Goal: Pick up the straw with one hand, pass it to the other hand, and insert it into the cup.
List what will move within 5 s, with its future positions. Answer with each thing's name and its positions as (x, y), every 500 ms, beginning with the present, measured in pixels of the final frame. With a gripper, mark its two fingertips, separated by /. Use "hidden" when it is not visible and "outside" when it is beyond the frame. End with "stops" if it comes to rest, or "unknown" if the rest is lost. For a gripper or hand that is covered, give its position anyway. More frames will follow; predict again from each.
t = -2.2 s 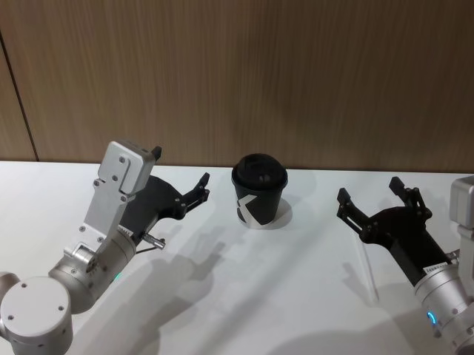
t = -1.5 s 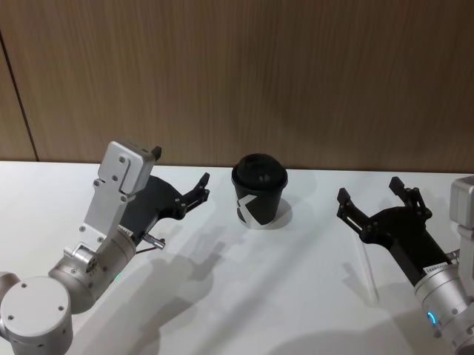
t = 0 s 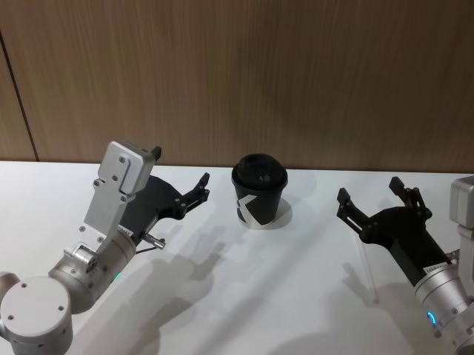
robot's right gripper: (342, 192)/(393, 180) (344, 201)/(393, 187) (345, 223)/(392, 204) (344, 241)/(390, 224) (344, 259)/(389, 243) (344, 270)/(388, 253) (341, 277)/(385, 261) (339, 280)/(382, 265) (337, 282)/(381, 267) stops

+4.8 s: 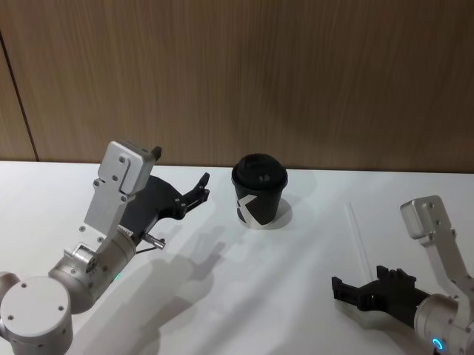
white plastic straw: (362, 252) (362, 252) (362, 252) (358, 251) (347, 248) (348, 240) (349, 231) (359, 203) (371, 171) (383, 139) (372, 128)
robot's right gripper: (335, 282)/(378, 270) (336, 283)/(379, 272) (337, 284)/(378, 273) (346, 282)/(369, 276) (357, 281)/(361, 280) (359, 281)/(360, 280) (367, 267)/(368, 267) (388, 240)/(389, 239) (409, 212)/(411, 211) (415, 190)/(416, 189) (407, 184)/(408, 183)

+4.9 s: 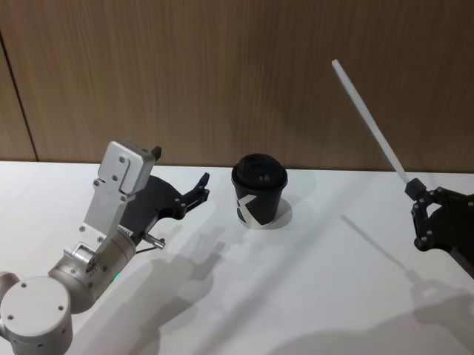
white plastic straw: (376, 127) (353, 132) (340, 134) (335, 125) (333, 122) stops
robot's left gripper: (159, 149)/(205, 175) (159, 149)/(205, 175) (159, 149)/(205, 175) (159, 149)/(205, 175) (168, 147)/(213, 175) (190, 138)/(234, 168) (213, 125)/(253, 153) (238, 112)/(271, 135) (264, 100)/(294, 122) (283, 93)/(311, 116) (297, 91)/(324, 113)
robot's right gripper: (409, 184)/(411, 182) (395, 189)/(397, 187) (387, 189)/(388, 188) (382, 182)/(383, 181) stops

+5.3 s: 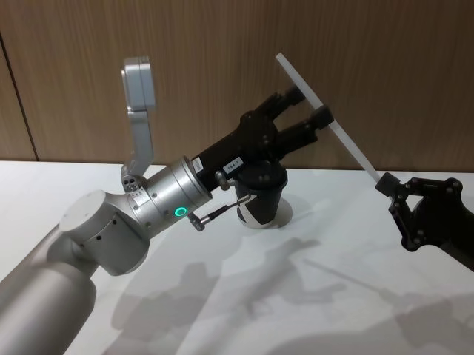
white plastic straw: (333, 121) (332, 120) (332, 120) (331, 121) (329, 122) (323, 122) (316, 121) (307, 122) (296, 120) (290, 120) (284, 119)
robot's left gripper: (303, 88)/(330, 110) (312, 87)/(334, 105) (318, 91)/(328, 99) (319, 96)/(322, 98) (319, 97)/(320, 98) (316, 95)/(317, 96) (314, 99)/(315, 100) (310, 101)/(312, 102) (301, 99)/(302, 101) (294, 98)/(295, 100) (288, 101)/(289, 102)
robot's right gripper: (380, 179)/(381, 178) (380, 179)/(381, 178) (380, 179)/(381, 178) (380, 179)/(381, 178) (371, 185)/(384, 168) (361, 195)/(391, 157) (358, 201)/(396, 153) stops

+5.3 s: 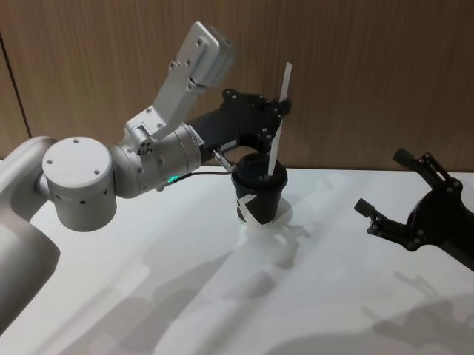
white plastic straw: (280, 119) (279, 121) (278, 122) (277, 125) (276, 127) (268, 161) (264, 178) stops
robot's left gripper: (286, 101)/(287, 102) (286, 102)/(287, 104) (285, 103)/(286, 105) (285, 105)/(286, 107) (283, 108)/(285, 110) (280, 106)/(287, 113) (274, 97)/(296, 120) (261, 94)/(296, 131) (250, 99)/(286, 134) (254, 93)/(291, 129) (258, 87)/(296, 124)
robot's right gripper: (358, 201)/(396, 153) (358, 201)/(396, 153) (358, 201)/(396, 153) (358, 201)/(396, 153) (358, 201)/(396, 153) (358, 201)/(396, 153) (358, 201)/(396, 153) (358, 184)/(398, 138) (357, 121)/(403, 86) (342, 98)/(388, 68) (328, 98)/(373, 68)

